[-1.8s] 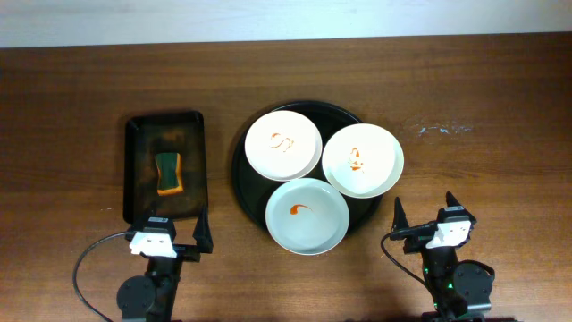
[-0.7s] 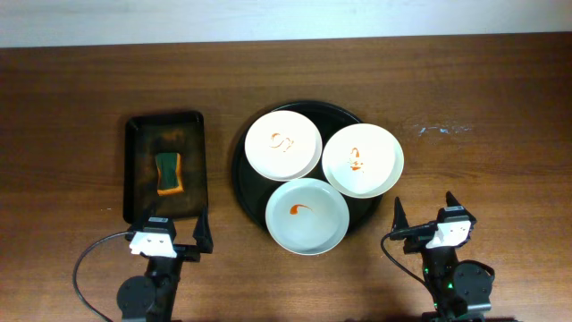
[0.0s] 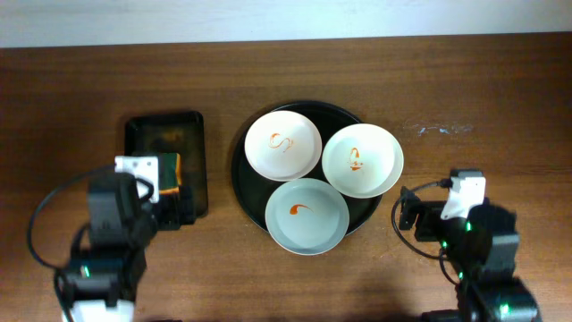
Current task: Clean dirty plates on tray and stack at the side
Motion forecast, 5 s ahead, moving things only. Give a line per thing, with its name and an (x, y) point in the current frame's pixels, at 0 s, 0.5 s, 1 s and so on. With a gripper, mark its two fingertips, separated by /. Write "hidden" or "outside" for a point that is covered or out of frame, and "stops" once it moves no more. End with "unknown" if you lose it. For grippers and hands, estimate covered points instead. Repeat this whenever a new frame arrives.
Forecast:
green and orange sponge: (169, 174) (170, 174) (170, 175) (171, 175) (193, 164) (215, 153) (279, 149) (360, 160) (359, 164) (351, 146) (347, 147)
cream plate: (363, 160) (363, 160) (363, 160) (363, 160) (361, 160) (359, 160) (357, 163) (355, 168) stops
pale blue plate: (307, 216) (307, 216) (307, 216) (307, 216) (307, 217) (307, 219) (304, 222) (301, 225) stops
left gripper: (139, 192)/(187, 192) (147, 187)/(184, 186) (154, 181)/(180, 180) (161, 175)/(177, 174) (186, 161)/(196, 167) (212, 146)/(214, 159) (277, 141)/(278, 157) (357, 152)/(361, 168) (354, 157)/(361, 169) (343, 143)/(357, 150) (340, 143)/(353, 152)
right gripper: (405, 191)/(453, 186) (402, 185)/(449, 181) (400, 179)/(445, 175) (398, 174)/(442, 170) (395, 171)/(424, 170) (392, 169)/(406, 171) (389, 168)/(395, 172) stops

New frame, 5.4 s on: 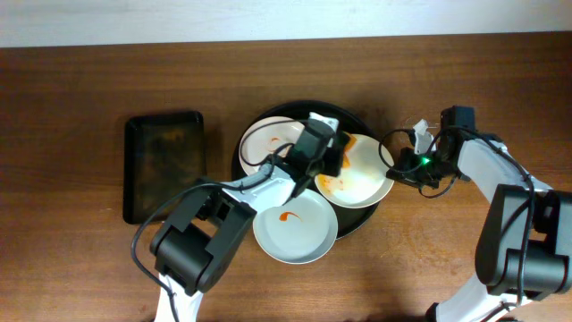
green and orange sponge: (341, 151) (343, 173) (307, 156) (271, 146) (249, 146) (249, 148) (248, 148) (248, 149) (247, 150) (267, 157) (333, 180)
cream plate: (354, 171) (355, 181) (365, 169) (368, 157) (369, 143) (419, 138) (453, 153) stops
pale blue plate: (295, 225) (288, 224) (287, 223) (287, 223) (287, 223) (287, 223) (287, 223) (287, 223) (296, 221) (314, 214) (341, 198)
left gripper: (334, 147)/(347, 157) (341, 165)/(344, 181) (305, 148)/(307, 165) (270, 138)/(270, 155) (249, 138)/(248, 155) (249, 139)/(247, 156) (248, 140)/(247, 157) (248, 140)/(246, 157) (247, 141)/(245, 158) (267, 148)/(264, 165) (334, 171)/(328, 187)
right gripper: (387, 173)/(393, 176) (387, 174)/(393, 178) (396, 166)/(403, 170) (383, 169)/(389, 173) (359, 176)/(366, 180) (425, 159)/(433, 165) (441, 160)/(460, 175) (339, 221)/(351, 228) (327, 229)/(336, 234) (346, 218)/(354, 222) (367, 200)/(375, 205)

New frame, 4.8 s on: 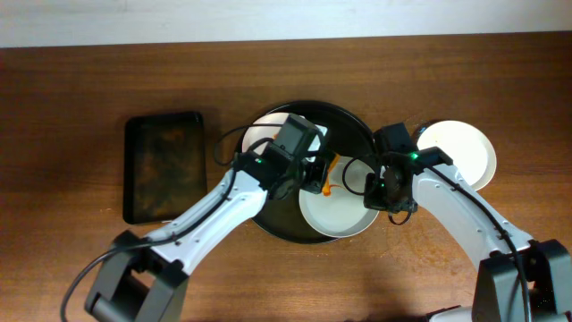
green and orange sponge: (326, 174) (342, 190) (307, 144) (285, 145) (263, 145) (249, 146) (239, 151) (228, 154) (256, 148) (333, 177) (330, 180)
pale blue plate: (341, 197) (342, 199) (342, 199) (373, 173) (403, 146) (451, 135) (458, 156) stops
pale pink plate: (281, 148) (281, 148) (281, 148) (281, 148) (281, 148) (282, 148) (281, 148) (289, 152) (333, 174) (329, 187) (331, 189)
left gripper: (326, 165)/(322, 181) (345, 182)/(337, 197) (307, 136)/(305, 153) (285, 137)/(283, 154) (264, 137)/(261, 154) (250, 138)/(247, 155) (240, 143)/(237, 160) (229, 145)/(226, 162) (256, 139)/(255, 157) (336, 168)/(330, 185) (333, 171)/(325, 188)
right gripper: (366, 199)/(374, 204) (367, 201)/(375, 206) (367, 201)/(375, 206) (393, 177)/(401, 182) (420, 153)/(428, 159) (454, 138)/(465, 146) (383, 147)/(398, 157) (315, 163)/(322, 168) (357, 168)/(366, 173) (351, 179)/(360, 183) (352, 181)/(361, 185)

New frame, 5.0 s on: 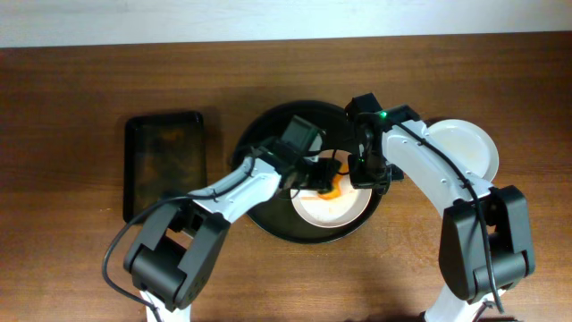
green and orange sponge: (330, 180) (293, 170) (258, 163) (223, 156) (223, 156) (218, 157) (177, 158) (179, 163) (181, 167) stops
pale pink plate: (331, 189) (339, 166) (349, 140) (359, 115) (408, 115) (447, 139) (459, 156) stops
left gripper: (333, 171)/(325, 188) (295, 161)/(290, 178) (258, 154)/(256, 171) (222, 147)/(223, 164) (222, 147)/(223, 164) (217, 148)/(218, 165) (174, 153)/(177, 169) (162, 175)/(181, 184) (149, 196)/(186, 200) (139, 222)/(188, 222) (138, 224)/(188, 224)
right gripper: (352, 181)/(361, 185) (350, 170)/(359, 174) (349, 157)/(358, 162) (347, 145)/(356, 149) (419, 127)/(428, 133) (465, 132)/(478, 143) (438, 150)/(460, 160) (422, 161)/(454, 167) (407, 173)/(448, 174) (404, 188)/(452, 186) (402, 183)/(451, 179)

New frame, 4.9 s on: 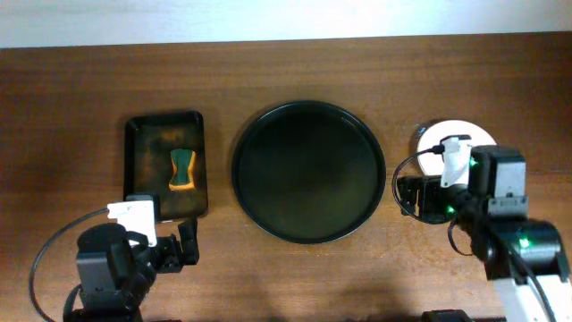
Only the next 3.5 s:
left gripper: (138, 224)/(188, 224) (138, 224)/(188, 224) (138, 220)/(191, 220) (139, 216)/(195, 216) (145, 207)/(201, 206) stops
right gripper: (402, 182)/(450, 180) (401, 188)/(458, 177) (399, 191)/(453, 183) (397, 195)/(449, 188) stops

